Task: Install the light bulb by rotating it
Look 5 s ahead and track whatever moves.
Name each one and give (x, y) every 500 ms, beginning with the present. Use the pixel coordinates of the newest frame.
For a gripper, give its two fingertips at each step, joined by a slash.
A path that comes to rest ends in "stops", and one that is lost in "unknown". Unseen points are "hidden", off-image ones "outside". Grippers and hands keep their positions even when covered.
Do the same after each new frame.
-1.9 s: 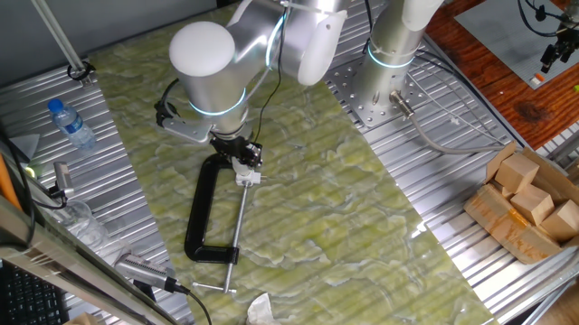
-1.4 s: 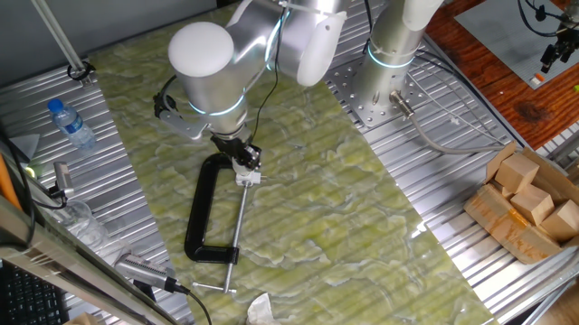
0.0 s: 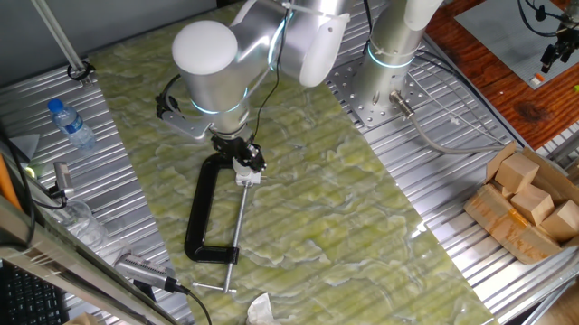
gripper: (260, 167)/(232, 156) (262, 162)/(231, 161) (262, 159)/(231, 164) (261, 157)/(231, 167) (261, 159)/(231, 169) (260, 160)/(234, 169) (258, 162)/(237, 169) (256, 163)/(239, 168) (256, 164)/(238, 167) stops

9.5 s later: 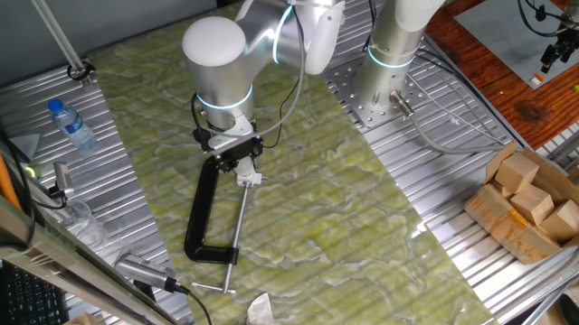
gripper: (256, 161)/(238, 171) (255, 162)/(239, 171) (256, 163)/(239, 169) (256, 166)/(238, 166) (256, 167)/(239, 165) (256, 167)/(239, 164) (255, 169)/(239, 163) stops

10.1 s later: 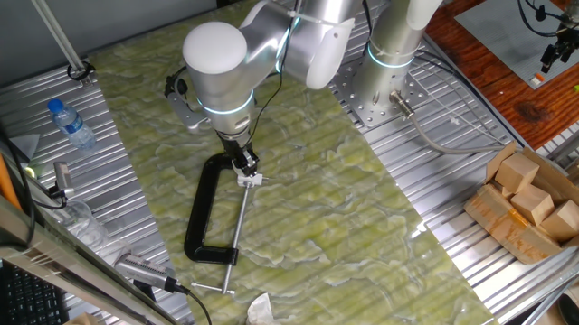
gripper: (252, 172)/(242, 159) (252, 172)/(242, 159) (252, 172)/(242, 159) (252, 172)/(242, 159) (258, 174)/(235, 155) (261, 169)/(233, 159) (262, 165)/(232, 164) (262, 163)/(231, 166) (261, 163)/(233, 167) stops

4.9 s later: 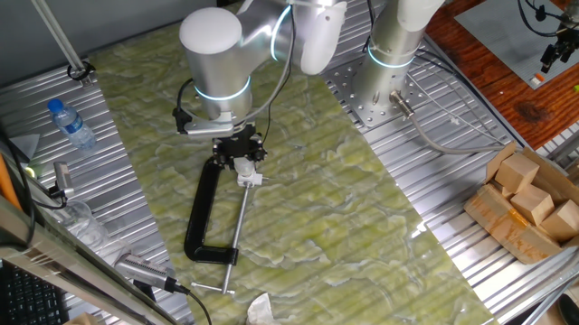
gripper: (259, 164)/(236, 167) (259, 165)/(236, 167) (257, 166)/(239, 167) (257, 167)/(239, 166) (256, 169)/(240, 163) (254, 172)/(242, 161) (252, 173)/(243, 160) (254, 175)/(241, 157) (257, 172)/(237, 158) (261, 168)/(234, 161) (262, 165)/(232, 165)

